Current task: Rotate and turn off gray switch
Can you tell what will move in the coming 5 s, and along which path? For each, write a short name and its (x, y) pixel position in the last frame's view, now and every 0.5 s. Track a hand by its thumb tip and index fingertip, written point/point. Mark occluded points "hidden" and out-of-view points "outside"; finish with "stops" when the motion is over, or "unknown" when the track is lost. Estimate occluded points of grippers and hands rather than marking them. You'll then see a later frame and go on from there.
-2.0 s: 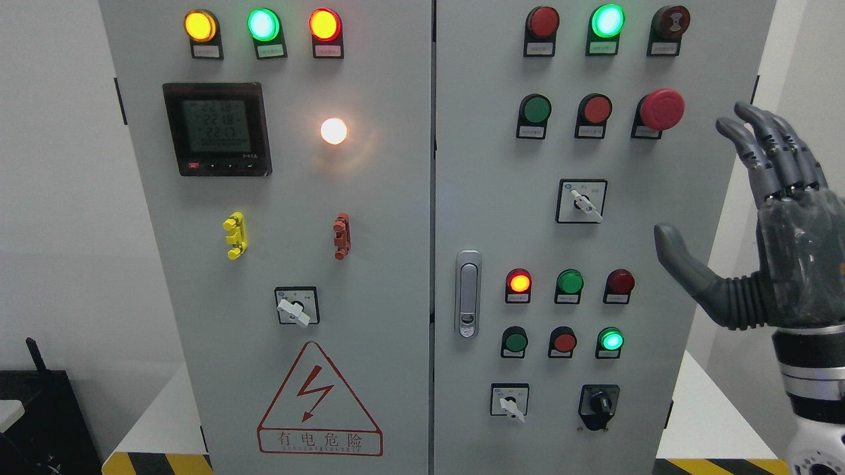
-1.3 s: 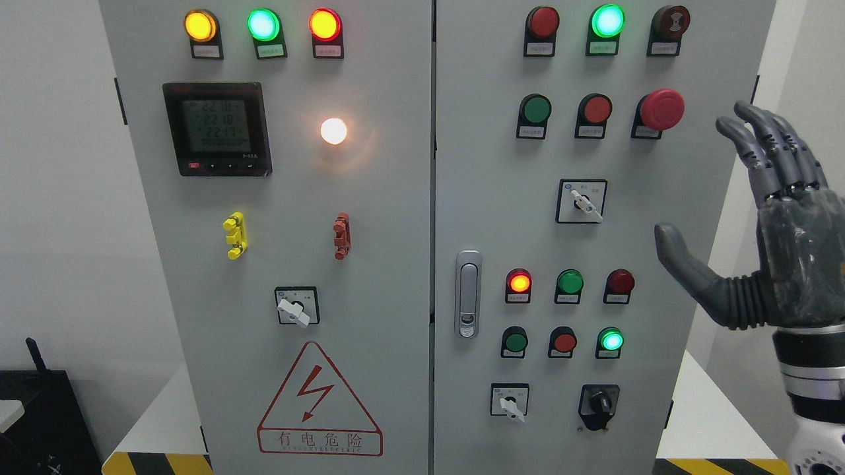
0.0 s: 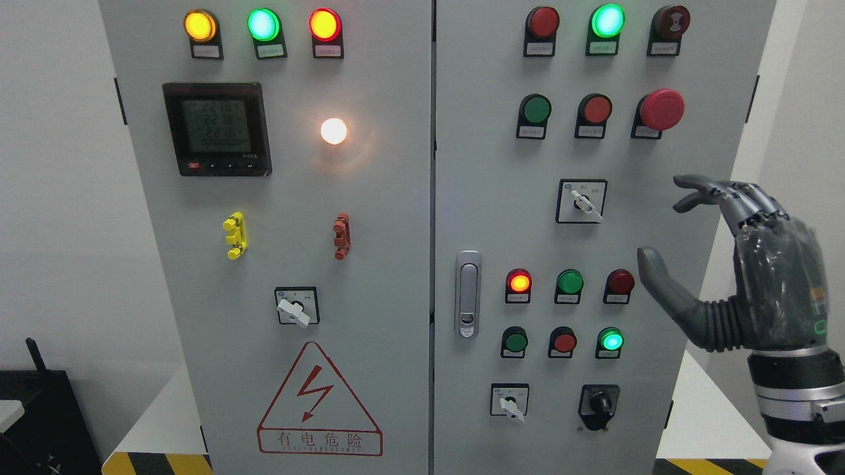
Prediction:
gray robot hand: (646, 251)/(676, 181) (636, 245)/(668, 197) (632, 232)/(675, 194) (610, 230)/(652, 200) (588, 229)/(629, 206) (577, 225)/(618, 206) (574, 221)/(614, 207) (571, 220)/(612, 210) (568, 217)/(608, 210) (566, 212)/(605, 210) (563, 209)/(600, 210)

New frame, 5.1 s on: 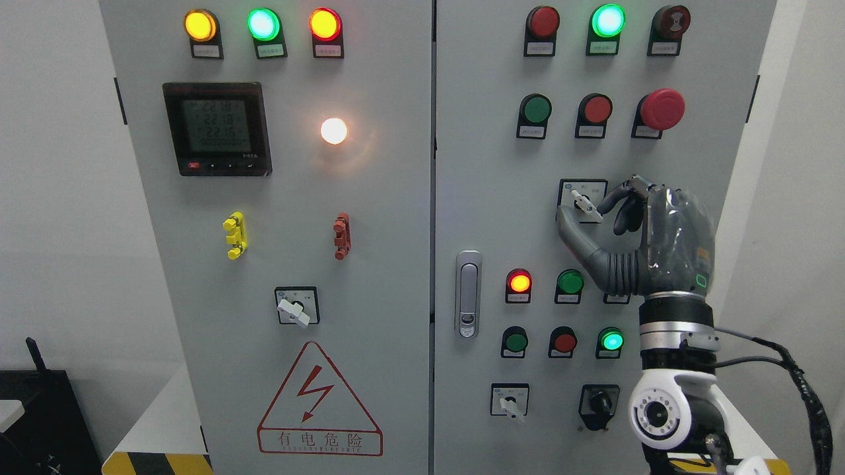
gray robot hand: (562, 208)/(599, 210) (562, 207)/(598, 210) (563, 205)/(598, 210) (565, 204)/(599, 210) (566, 202)/(599, 210) (567, 201)/(599, 210) (568, 200)/(599, 210) (570, 199)/(599, 212) (571, 197)/(599, 213) stops

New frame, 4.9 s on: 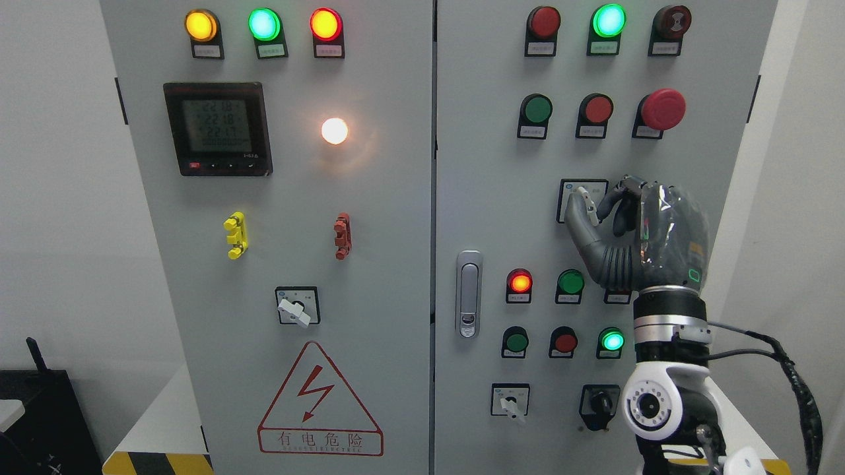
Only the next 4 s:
gray robot hand: (574, 194)/(599, 215) (578, 191)/(599, 216) (577, 191)/(598, 216) (568, 196)/(595, 219) (567, 195)/(597, 217) (570, 202)/(600, 217) (570, 229)/(597, 218) (575, 267)/(600, 220) (591, 296)/(625, 211)

